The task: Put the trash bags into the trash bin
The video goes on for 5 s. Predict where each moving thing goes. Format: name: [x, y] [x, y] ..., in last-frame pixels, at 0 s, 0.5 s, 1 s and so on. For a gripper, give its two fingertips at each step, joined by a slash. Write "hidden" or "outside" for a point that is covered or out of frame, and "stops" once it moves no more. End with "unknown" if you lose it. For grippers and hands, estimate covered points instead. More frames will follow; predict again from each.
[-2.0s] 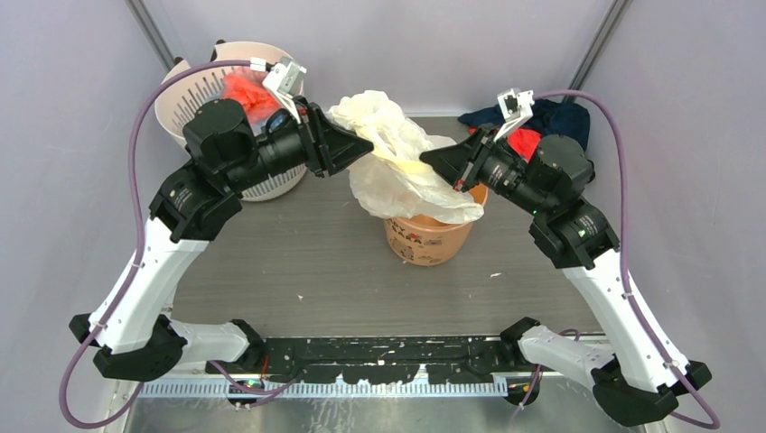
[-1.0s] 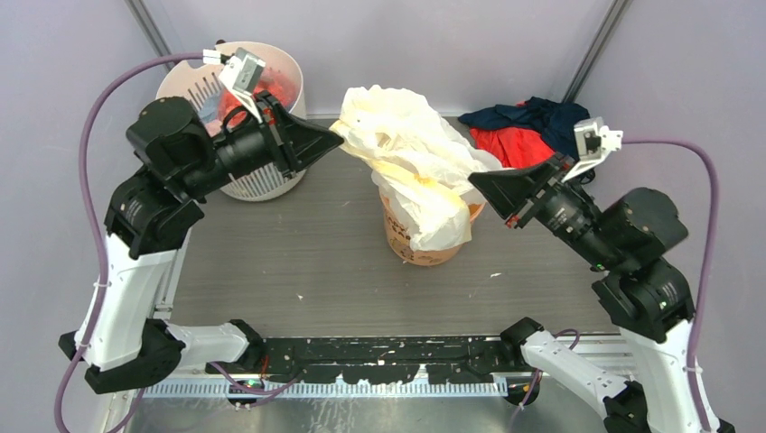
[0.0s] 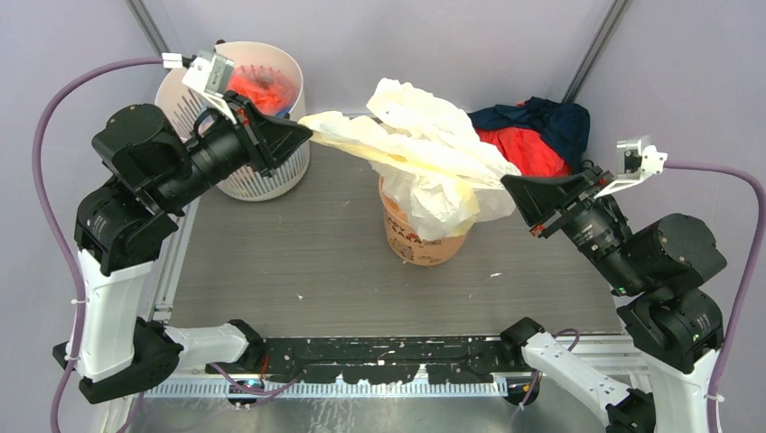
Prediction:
white plastic trash bag with yellow rim: [429, 157] [437, 158] [445, 159] [426, 173] [489, 169] [495, 153] [478, 135] [476, 105] [506, 118] [517, 161] [520, 167]
robot's left gripper: [309, 127]/[310, 127] [298, 127]/[299, 128] [294, 135]/[295, 136] [310, 132]/[311, 132] [323, 118]/[324, 119] [353, 130]/[360, 132] [393, 141]/[395, 140] [442, 162]/[450, 159] [431, 148]/[443, 145] [434, 147]/[446, 143] [438, 159]/[452, 154]
robot's right gripper: [502, 172]/[502, 172] [513, 166]/[513, 166] [532, 162]/[532, 162] [513, 155]/[513, 155] [505, 145]/[505, 145] [520, 127]/[520, 127] [469, 97]/[469, 97] [474, 80]/[474, 80] [484, 85]/[484, 85] [474, 104]/[474, 104] [476, 109]/[476, 109]

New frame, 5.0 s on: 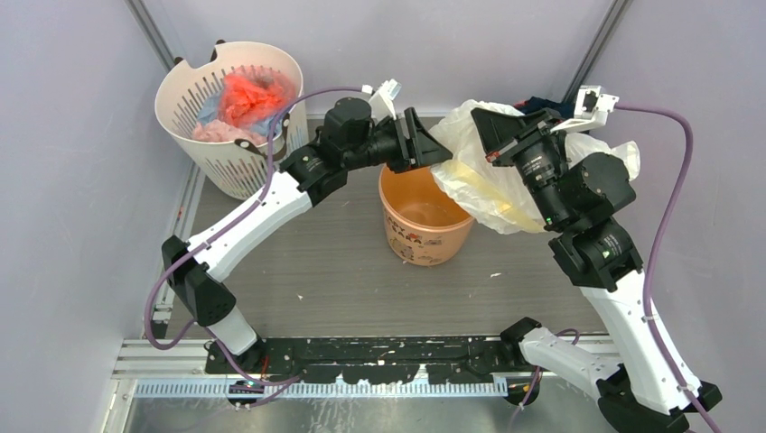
white plastic trash bag with yellow rim: [521, 167] [517, 166] [514, 159] [512, 147] [512, 155] [514, 160] [515, 167] [515, 172] [515, 175] [510, 180] [498, 183]
robot's left gripper: [438, 160]/[452, 155] [433, 181]/[448, 177] [435, 196]/[448, 192] [456, 217]/[464, 214] [450, 212]/[460, 211] [431, 190]/[445, 185] [423, 206]/[447, 188] [420, 196]/[441, 172] [432, 196]/[451, 168] [431, 180]/[440, 164] [440, 163]/[440, 162]
robot's right gripper: [476, 109]/[476, 109] [472, 112]/[472, 112] [467, 115]/[467, 115] [467, 114]/[467, 114] [466, 113]/[466, 113] [475, 114]/[475, 114] [474, 117]/[474, 117] [477, 124]/[477, 124] [480, 125]/[480, 125] [488, 130]/[488, 130] [488, 134]/[488, 134]

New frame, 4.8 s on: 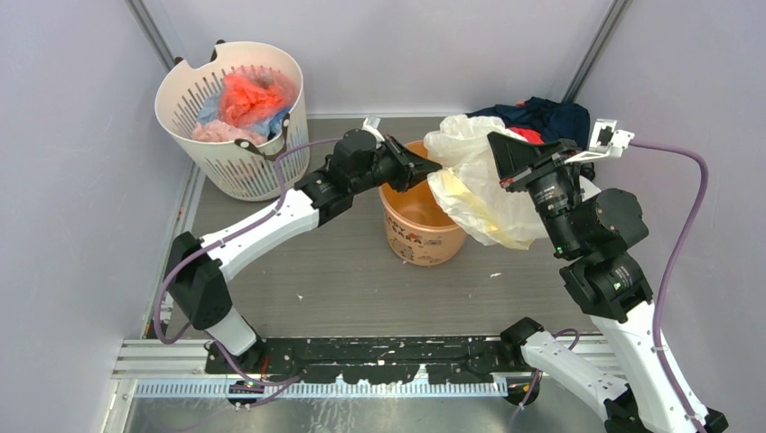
white plastic trash bag with yellow rim: [500, 182] [493, 187] [481, 182] [485, 162] [488, 168] [473, 171] [465, 173] stops
robot's left gripper: [439, 167]/[439, 166] [433, 152]/[433, 151] [397, 135]/[397, 135] [386, 114]/[386, 113] [371, 103]/[371, 102] [355, 110]/[355, 106] [373, 158]/[373, 147] [365, 174]/[367, 163] [373, 191]/[375, 176] [378, 171]/[377, 157] [396, 168]/[396, 159]
robot's right gripper: [489, 132]/[489, 132] [496, 136]/[496, 136] [520, 134]/[520, 134] [548, 128]/[548, 128] [558, 133]/[558, 133] [544, 131]/[544, 131] [505, 123]/[505, 123] [507, 118]/[507, 118] [498, 109]/[498, 109] [496, 107]/[496, 107] [487, 105]/[487, 105]

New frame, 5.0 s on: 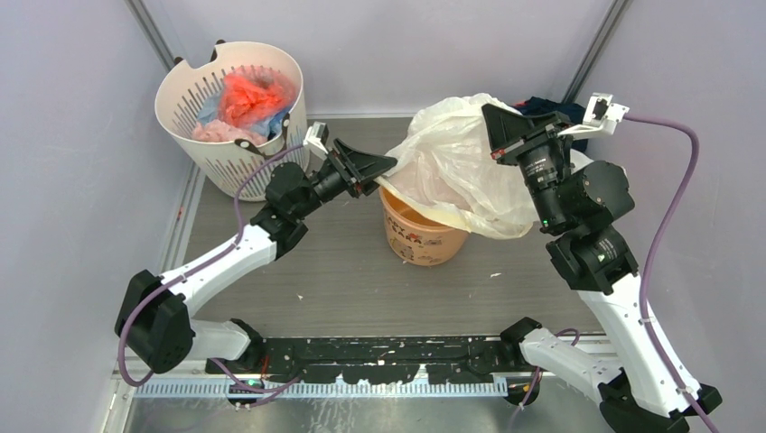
white plastic trash bag with yellow rim: [466, 167] [464, 171] [445, 173] [432, 182] [424, 201] [417, 212] [405, 216] [401, 216] [400, 215] [423, 206] [453, 181]
robot's left gripper: [396, 167]/[395, 159] [398, 160]/[397, 160] [378, 127]/[378, 126] [376, 148]/[376, 147] [352, 202]/[352, 202] [354, 225]/[355, 225] [356, 222]/[357, 222] [360, 208]/[361, 207] [363, 201]/[363, 201] [359, 200]/[359, 200] [345, 181]/[345, 181]
robot's right gripper: [487, 105]/[487, 105] [498, 110]/[498, 110] [511, 126]/[524, 129] [525, 144]/[540, 148] [504, 153]/[523, 157] [463, 171]/[476, 170] [434, 215]/[442, 210] [425, 231]/[435, 222] [420, 233]/[420, 233] [463, 186]/[463, 186] [584, 149]/[584, 149]

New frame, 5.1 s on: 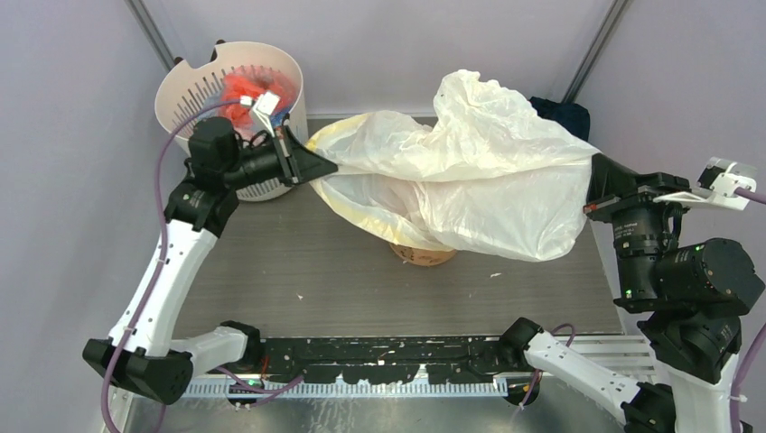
white plastic trash bag with yellow rim: [461, 173] [465, 162] [455, 144] [366, 149] [348, 144] [347, 142] [347, 140] [347, 141] [349, 140] [356, 146] [361, 149]
robot's left gripper: [335, 165]/[335, 165] [306, 134]/[306, 134] [296, 60]/[296, 59] [293, 39]/[293, 39] [303, 24]/[302, 23] [298, 17]/[298, 17] [293, 18]/[293, 17] [292, 27]/[291, 27] [291, 30]/[291, 30] [300, 51]/[299, 51] [299, 72]/[299, 71]
robot's right gripper: [598, 151]/[598, 151] [613, 159]/[613, 159] [584, 158]/[590, 160] [547, 132]/[582, 134] [347, 173]/[370, 159] [302, 172]/[328, 152] [284, 161]/[317, 145] [300, 124]/[300, 124] [334, 110]/[334, 110] [368, 107]/[368, 107] [387, 98]/[394, 96]

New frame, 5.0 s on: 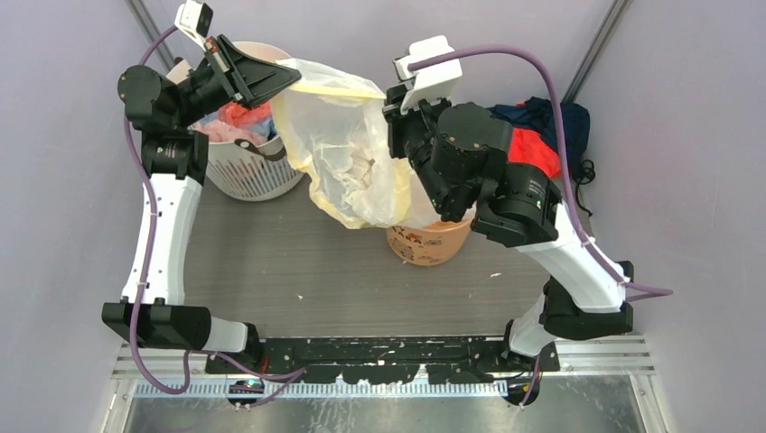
white plastic trash bag with yellow rim: [361, 150] [361, 148] [360, 145] [359, 145] [358, 143] [350, 138] [348, 134] [351, 126] [359, 116] [403, 130] [418, 137]
robot's left gripper: [299, 72]/[299, 71] [300, 66]/[299, 66] [301, 56]/[301, 56] [300, 53]/[300, 52] [301, 53]/[301, 52] [300, 51]/[300, 50] [300, 49]/[299, 48] [273, 43]/[273, 42] [250, 50]/[250, 49] [235, 37]/[234, 36] [295, 109]/[293, 119]
robot's right gripper: [389, 99]/[395, 96] [383, 128]/[398, 124] [371, 153]/[391, 144] [353, 167]/[371, 159] [330, 176]/[347, 167] [313, 177]/[327, 172] [318, 180]/[322, 179] [331, 121]/[331, 121] [356, 90]/[356, 90] [386, 57]/[386, 57] [376, 44]/[376, 44]

